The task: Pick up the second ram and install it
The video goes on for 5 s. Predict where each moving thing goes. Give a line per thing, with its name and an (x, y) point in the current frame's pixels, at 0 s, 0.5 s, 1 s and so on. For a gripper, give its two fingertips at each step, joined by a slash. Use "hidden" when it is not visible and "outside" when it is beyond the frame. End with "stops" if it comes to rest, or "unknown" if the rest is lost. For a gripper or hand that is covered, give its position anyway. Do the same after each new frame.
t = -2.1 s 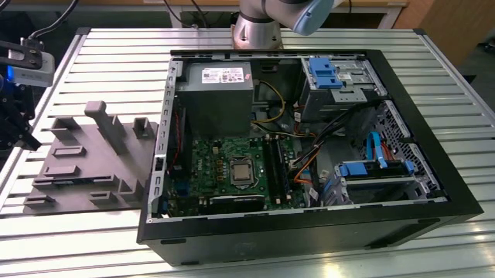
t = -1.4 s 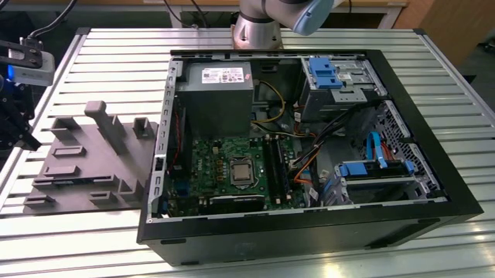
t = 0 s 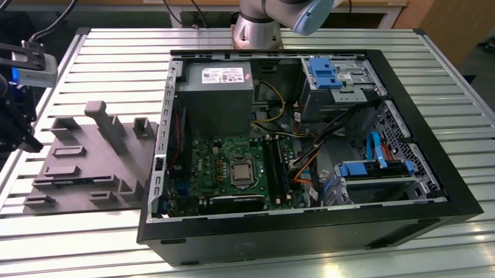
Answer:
gripper: (37, 153)/(36, 154) (38, 154)/(37, 154) (39, 155)/(39, 155) (40, 156)/(40, 156) (41, 156)/(41, 157) (41, 157)/(41, 158) (42, 159)/(42, 159) (43, 160)/(42, 160) stops

